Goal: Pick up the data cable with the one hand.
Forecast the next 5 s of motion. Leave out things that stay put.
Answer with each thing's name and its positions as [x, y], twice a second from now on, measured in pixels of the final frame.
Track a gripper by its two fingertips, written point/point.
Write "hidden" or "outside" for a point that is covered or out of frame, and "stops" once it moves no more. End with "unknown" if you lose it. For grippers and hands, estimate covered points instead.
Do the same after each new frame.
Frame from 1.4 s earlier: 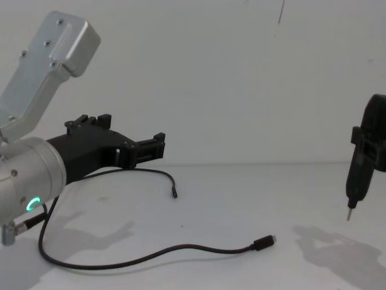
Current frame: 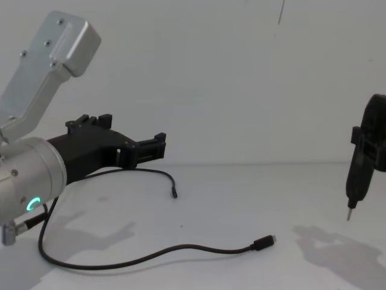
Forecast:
black data cable: [136, 228] [136, 228] [136, 228] [136, 228] [136, 228] [136, 228] [136, 228] [135, 225] [133, 222] [134, 215] [146, 193]
black voltage tester pen: [366, 151] [366, 151] [366, 151] [366, 151] [366, 151] [366, 151] [366, 151] [366, 151] [366, 151] [365, 141] [365, 103]
robot's left gripper: [114, 115]/[164, 136] [129, 121]/[175, 147] [132, 143]/[167, 176] [150, 170]/[176, 206] [165, 192]/[188, 230] [172, 204]/[194, 244] [176, 210]/[196, 249] [181, 218]/[193, 241] [183, 226]/[186, 231] [185, 223]/[186, 226] [191, 179]/[193, 181]
robot's right gripper: [358, 136]/[373, 134] [358, 136]/[373, 134] [358, 136]/[373, 134] [358, 136]/[373, 134] [358, 136]/[373, 134] [358, 136]/[373, 134] [358, 136]/[373, 134] [358, 136]/[373, 134] [358, 136]/[373, 134] [358, 132]/[373, 130] [358, 86]/[373, 84]

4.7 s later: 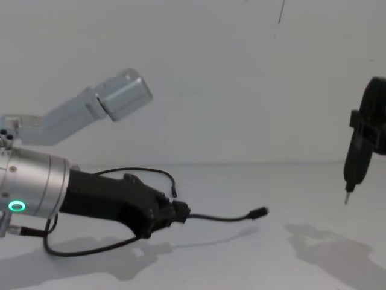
black data cable: [136, 211] [152, 181] [154, 167] [155, 163] stops
black voltage tester pen: [365, 134] [366, 83] [357, 54] [345, 42] [333, 39] [327, 40] [324, 37] [321, 32] [320, 32] [323, 36] [323, 36]
robot's left gripper: [188, 211]/[189, 213] [192, 159]/[194, 161] [192, 135]/[193, 137] [191, 127]/[193, 129] stops
robot's right gripper: [357, 119]/[372, 117] [358, 68]/[373, 65] [353, 35]/[368, 34] [340, 18]/[355, 18] [329, 20]/[344, 20] [323, 21]/[337, 22] [318, 19]/[332, 21] [316, 11]/[330, 12] [317, 12]/[331, 13] [320, 16]/[334, 17] [319, 16]/[333, 17]

